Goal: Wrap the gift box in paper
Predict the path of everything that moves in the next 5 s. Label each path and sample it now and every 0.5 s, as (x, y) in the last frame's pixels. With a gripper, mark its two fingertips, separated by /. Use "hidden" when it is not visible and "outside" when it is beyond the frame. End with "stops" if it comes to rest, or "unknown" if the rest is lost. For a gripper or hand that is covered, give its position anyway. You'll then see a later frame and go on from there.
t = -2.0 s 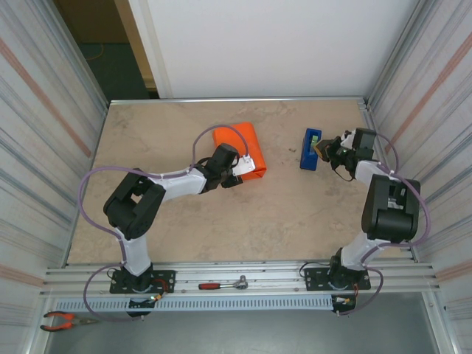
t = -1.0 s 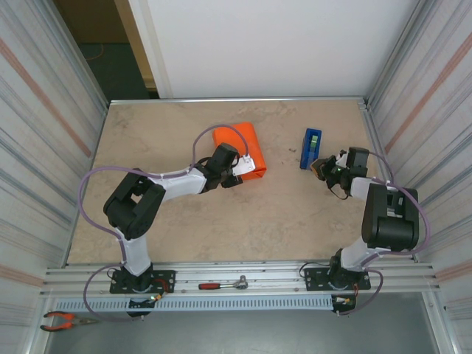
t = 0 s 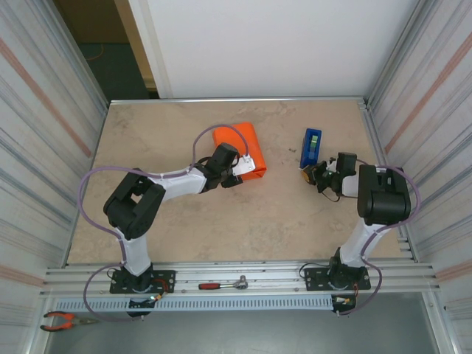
piece of clear tape: (299, 170) (287, 167) (263, 175) (256, 173) (255, 173) (252, 173) (250, 174) stops
robot's right gripper: (302, 171)/(302, 171) (288, 165)/(288, 165) (264, 169)/(264, 169) (256, 166)/(256, 166) (254, 167)/(254, 167) (251, 167)/(251, 167) stops

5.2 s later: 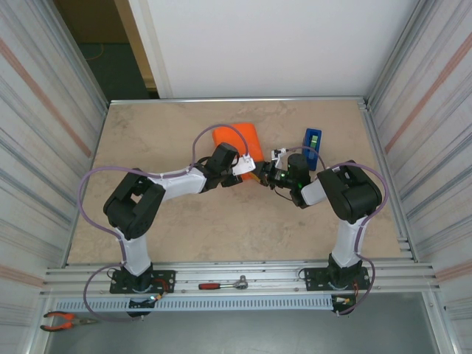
robot's right gripper: (248, 167)/(249, 170) (248, 167)/(249, 170) (248, 167)/(250, 170) (255, 168)/(257, 172) (253, 171)/(253, 171) (246, 172)/(246, 172) (245, 170)/(246, 170) (248, 172)/(249, 173) (254, 170)/(254, 170) (246, 162)/(246, 163) (240, 161)/(240, 162)

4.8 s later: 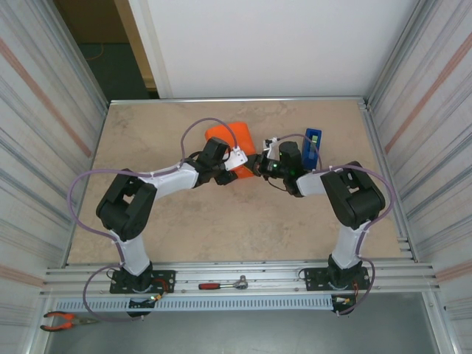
orange paper-wrapped gift box: (232, 151) (232, 151) (232, 151) (232, 151) (232, 151) (232, 151) (232, 151) (231, 165) (232, 173) stops
piece of clear tape: (243, 173) (243, 173) (242, 172) (242, 172) (242, 172) (242, 172) (242, 172) (236, 188) (234, 197) stops
robot's left gripper: (226, 158)/(234, 173) (226, 153)/(235, 169) (197, 128)/(215, 138) (192, 137)/(210, 144) (191, 141)/(209, 147) (188, 134)/(208, 138) (200, 138)/(213, 133) (210, 149)/(220, 145) (203, 156)/(215, 152) (198, 149)/(212, 145) (197, 149)/(211, 146)
robot's right gripper: (241, 161)/(241, 161) (239, 162)/(239, 162) (238, 162)/(239, 162) (237, 161)/(237, 162) (235, 163)/(235, 163) (240, 147)/(246, 151) (249, 141)/(257, 147) (245, 164)/(251, 167) (245, 169)/(253, 172) (226, 184)/(227, 184) (228, 186)/(228, 186)

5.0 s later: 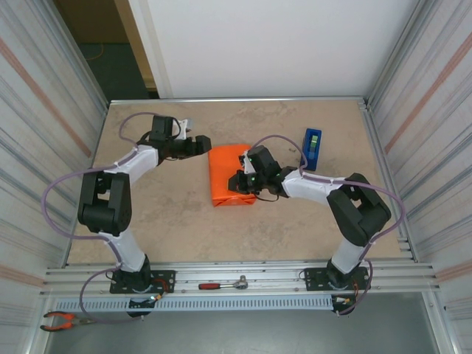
robot's left gripper: (197, 149)/(211, 146) (199, 146)/(213, 142) (202, 151)/(215, 145) (213, 158)/(225, 153) (222, 156)/(222, 156) (229, 139)/(229, 139) (224, 146)/(224, 146) (221, 155)/(221, 155) (199, 152)/(215, 159) (201, 166)/(220, 174) (207, 169)/(222, 174)
robot's right gripper: (228, 186)/(228, 186) (229, 187)/(229, 187) (228, 184)/(232, 185) (242, 165)/(264, 171) (257, 169)/(279, 177) (251, 161)/(272, 169) (247, 157)/(267, 162) (242, 161)/(263, 166) (235, 173)/(257, 176) stops

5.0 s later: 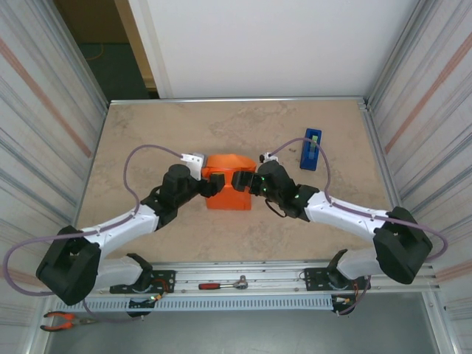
robot's left gripper: (207, 169)/(222, 174) (207, 168)/(221, 173) (207, 162)/(219, 166) (209, 158)/(209, 158) (211, 158)/(212, 159) (197, 149)/(214, 151) (207, 160)/(218, 163) (210, 162)/(218, 164) (199, 154)/(222, 160) (197, 154)/(220, 160) (198, 160)/(223, 166)
robot's right gripper: (236, 176)/(259, 178) (231, 176)/(255, 176) (232, 173)/(254, 173) (241, 164)/(247, 164) (245, 166)/(251, 166) stops

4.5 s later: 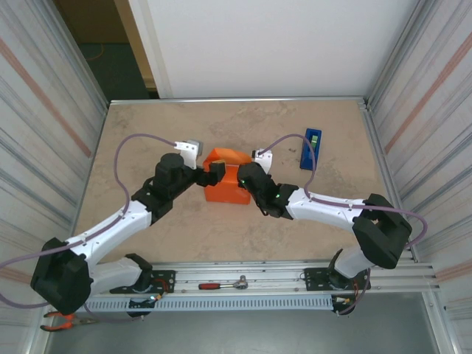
robot's left gripper: (198, 155)/(222, 162) (196, 159)/(221, 165) (169, 151)/(196, 153) (176, 149)/(201, 152) (195, 162)/(214, 165) (204, 160)/(214, 161) (206, 162)/(214, 163) (204, 164)/(212, 164) (203, 163)/(216, 164) (206, 161)/(215, 162) (207, 161)/(212, 162)
robot's right gripper: (243, 167)/(250, 168) (244, 167)/(250, 167) (243, 167)/(249, 168) (243, 167)/(249, 168) (243, 167)/(249, 168) (241, 164)/(253, 166) (245, 161)/(269, 165) (240, 168)/(263, 171) (243, 165)/(257, 168) (242, 163)/(254, 164) (243, 166)/(251, 167)

